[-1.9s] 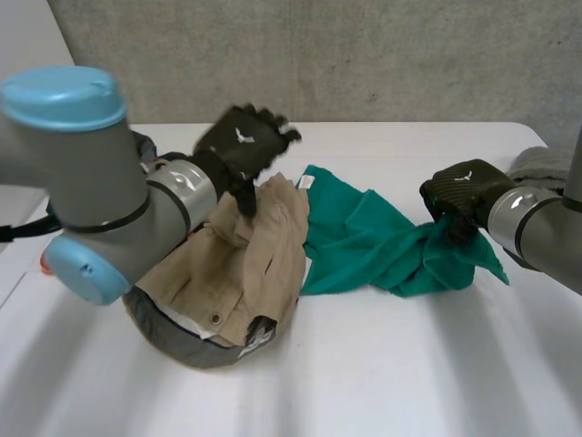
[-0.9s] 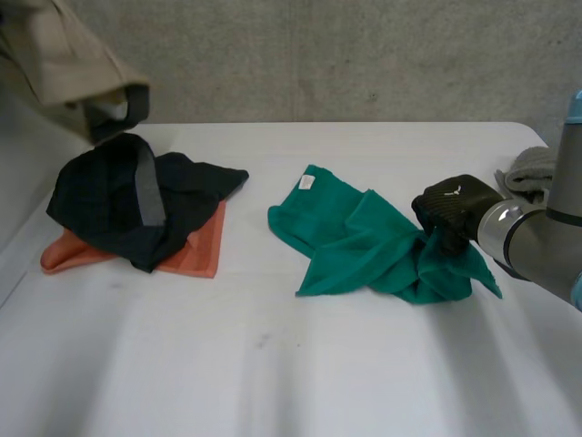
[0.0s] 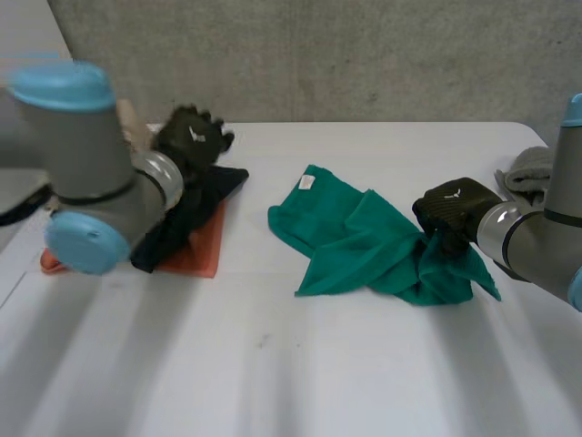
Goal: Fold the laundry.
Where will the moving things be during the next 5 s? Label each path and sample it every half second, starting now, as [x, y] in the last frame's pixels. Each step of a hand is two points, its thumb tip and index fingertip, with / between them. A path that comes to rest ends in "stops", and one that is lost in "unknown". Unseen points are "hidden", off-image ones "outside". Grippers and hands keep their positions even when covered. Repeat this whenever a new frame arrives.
green towel: [373, 244] [373, 244] [373, 244] [372, 221] [363, 211] [309, 244] [301, 254] [305, 241] [317, 243] [328, 242] [318, 208]
khaki shorts: [96, 160] [89, 159] [38, 133] [52, 164] [59, 162] stops
black garment with grey waistband: [142, 208] [132, 206] [80, 185] [111, 199] stops
orange cloth: [142, 239] [136, 238] [105, 217] [109, 223] stops
left robot hand: [202, 186]/[230, 137] [184, 219]/[192, 198] [122, 173]/[126, 150] [203, 197]/[228, 129] [292, 240]/[302, 193] [183, 216]/[191, 159] [222, 269]/[259, 193] [245, 238]/[270, 191] [223, 208]/[231, 184] [193, 176]/[200, 139] [196, 108]/[208, 56]
right robot hand: [447, 254]/[427, 234] [444, 259]/[424, 239] [439, 261]/[418, 242] [433, 186]/[417, 165] [398, 158]/[389, 138] [283, 252]/[234, 197] [384, 254]/[336, 188] [415, 225]/[390, 185] [409, 210]/[384, 175] [409, 242]/[372, 173] [426, 279]/[405, 215]

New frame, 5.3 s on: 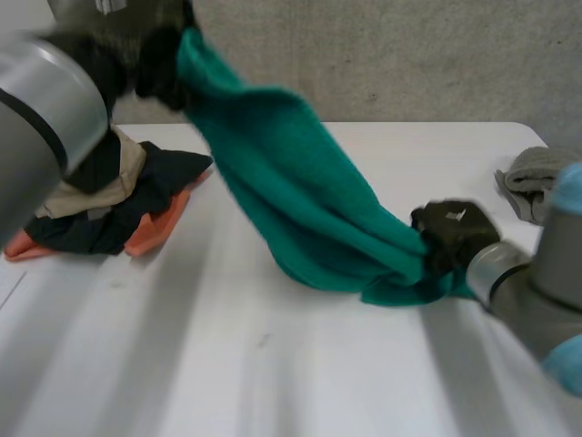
green towel: [312, 200] [366, 245] [355, 237] [343, 230] [340, 246] [339, 242] [328, 196] [323, 194] [323, 220] [323, 220] [325, 238]
left robot hand: [182, 100]/[194, 41] [205, 185]/[211, 160] [184, 186]/[189, 162] [162, 188]/[166, 164] [139, 228]/[147, 203] [143, 249]/[155, 223] [160, 203]/[168, 178] [167, 209]/[182, 180] [168, 249]/[197, 214] [219, 268]/[239, 226] [207, 280]/[227, 244]
right robot hand: [431, 269]/[419, 237] [457, 219]/[440, 199] [472, 238]/[457, 217] [486, 256]/[473, 234] [523, 303]/[499, 277] [535, 298]/[503, 273] [501, 229]/[482, 211] [488, 223]/[474, 207] [489, 258]/[476, 241] [491, 261]/[477, 244] [506, 284]/[482, 264]

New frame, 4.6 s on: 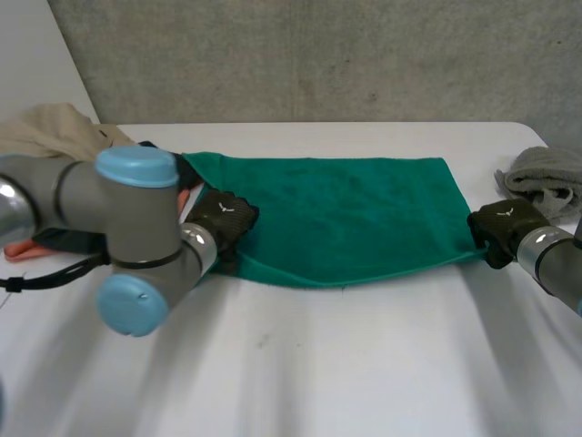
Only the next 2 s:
green towel: [323, 220] [325, 242] [328, 264] [328, 250] [324, 179]
left robot hand: [231, 270]/[249, 228] [201, 282]/[221, 248] [170, 294]/[193, 268] [158, 269]/[178, 247] [172, 187]/[185, 165]
right robot hand: [492, 261]/[477, 245] [509, 290]/[483, 269] [526, 319]/[489, 293] [529, 299]/[492, 274] [510, 207]/[490, 190]

